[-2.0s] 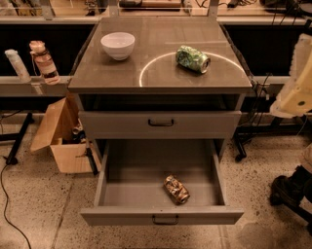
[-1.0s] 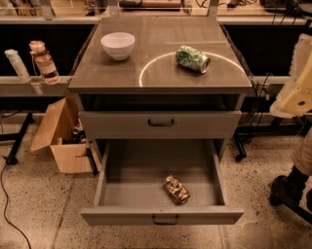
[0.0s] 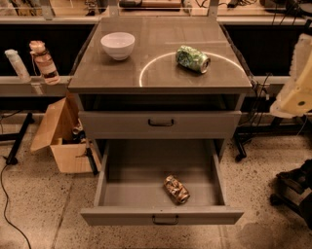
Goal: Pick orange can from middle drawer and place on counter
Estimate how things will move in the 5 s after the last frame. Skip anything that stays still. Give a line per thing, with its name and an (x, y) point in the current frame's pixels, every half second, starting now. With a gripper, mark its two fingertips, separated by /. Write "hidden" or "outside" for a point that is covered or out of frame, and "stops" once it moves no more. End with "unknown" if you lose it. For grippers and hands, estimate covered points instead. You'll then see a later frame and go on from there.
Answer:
robot gripper with yellow fingers: (274, 112)/(287, 0) (273, 117)/(284, 0) (269, 129)/(278, 1) (259, 138)/(274, 17) (249, 144)/(267, 30) (239, 147)/(258, 43) (250, 151)/(268, 40) (257, 156)/(276, 44) (249, 154)/(268, 57) (239, 152)/(254, 70) (236, 157)/(243, 83)

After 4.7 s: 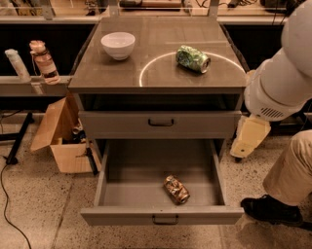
robot gripper with yellow fingers: (236, 154)/(249, 76) (236, 158)/(241, 87) (236, 162)/(235, 95) (232, 165)/(231, 101) (221, 166)/(224, 108) (210, 169)/(215, 116) (205, 175)/(209, 125) (202, 180)/(206, 133) (202, 181)/(208, 137) (196, 178)/(205, 136) (190, 175)/(201, 134)

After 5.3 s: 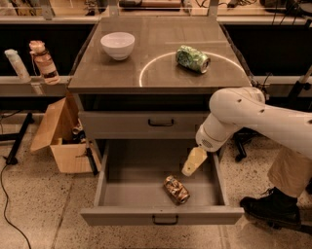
robot gripper with yellow fingers: (186, 174)/(198, 133) (183, 171)/(197, 133) (184, 172)/(196, 137) (184, 177)/(196, 143) (182, 184)/(194, 152) (181, 185)/(193, 154) (178, 186)/(190, 156) (175, 185)/(188, 156) (175, 184)/(188, 157) (175, 184)/(189, 158) (176, 186)/(188, 160)

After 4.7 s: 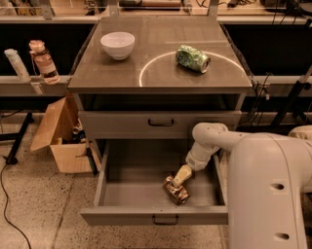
orange can: (176, 189) (176, 189) (176, 189) (176, 189) (176, 189) (177, 189) (178, 186) (178, 184) (177, 184) (177, 185) (177, 182)
robot gripper with yellow fingers: (175, 184)/(189, 159) (176, 187)/(188, 161) (176, 189)/(188, 165) (176, 192)/(189, 168) (174, 195)/(188, 172) (175, 195)/(187, 176) (178, 193)/(185, 179) (180, 192)/(185, 181) (179, 193)/(184, 181) (179, 193)/(184, 181) (181, 190)/(185, 178)

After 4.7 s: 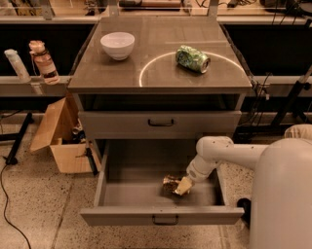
orange can: (176, 185) (177, 180) (177, 175) (176, 168) (175, 157) (174, 153) (172, 141) (170, 122) (165, 93) (152, 74) (144, 61)
robot gripper with yellow fingers: (178, 193)/(184, 181) (182, 188)/(186, 176) (185, 183)/(188, 171) (187, 176)/(189, 164) (186, 164)/(188, 151) (185, 161)/(187, 147) (185, 149)/(187, 134) (185, 131)/(187, 114) (180, 102)/(182, 84) (168, 82)/(170, 65) (158, 70)/(161, 53)

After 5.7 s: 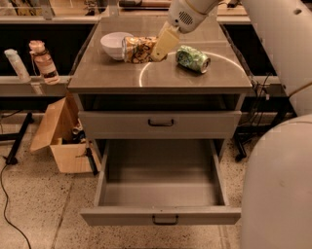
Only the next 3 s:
orange can: (144, 50) (145, 49) (147, 44) (147, 41) (149, 38) (149, 38) (150, 44)
robot gripper with yellow fingers: (155, 57)/(157, 42) (155, 56)/(158, 41) (156, 52)/(158, 37) (155, 48)/(157, 35) (156, 46)/(158, 32) (157, 45)/(159, 31) (157, 45)/(160, 29)

